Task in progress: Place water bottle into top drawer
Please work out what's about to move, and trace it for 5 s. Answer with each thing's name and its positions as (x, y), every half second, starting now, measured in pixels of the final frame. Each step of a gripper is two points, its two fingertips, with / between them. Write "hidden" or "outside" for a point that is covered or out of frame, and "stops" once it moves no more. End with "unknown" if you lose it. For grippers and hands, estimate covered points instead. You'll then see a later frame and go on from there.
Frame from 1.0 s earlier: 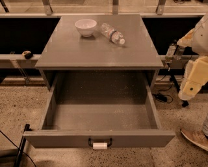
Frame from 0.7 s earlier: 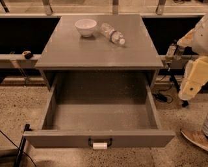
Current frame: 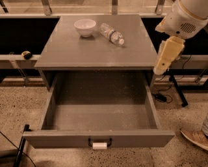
clear plastic water bottle: (112, 34) (112, 34) (112, 34) (112, 34) (112, 34) (112, 34) (111, 33) (111, 32) (115, 27) (115, 25) (110, 20)
robot gripper: (158, 72)/(156, 29) (134, 50)/(140, 15) (116, 40)/(128, 12) (107, 36)/(119, 16) (106, 39)/(119, 20) (104, 43)/(118, 25) (106, 44)/(118, 29) (110, 44)/(118, 32) (119, 40)/(124, 27) (124, 39)/(129, 22) (124, 35)/(126, 14)

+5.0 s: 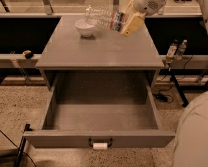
clear plastic water bottle: (110, 20) (115, 22) (118, 31) (116, 47) (111, 61) (109, 76) (107, 91) (104, 98) (102, 100) (103, 102) (105, 104)
robot gripper: (124, 35)/(126, 14) (128, 38)/(130, 16) (131, 47)/(131, 25) (129, 62)/(128, 40) (123, 74)/(122, 54) (121, 87)/(119, 70) (119, 101)/(116, 85) (116, 106)/(113, 91) (113, 109)/(110, 94) (115, 112)/(110, 91) (117, 115)/(109, 87)

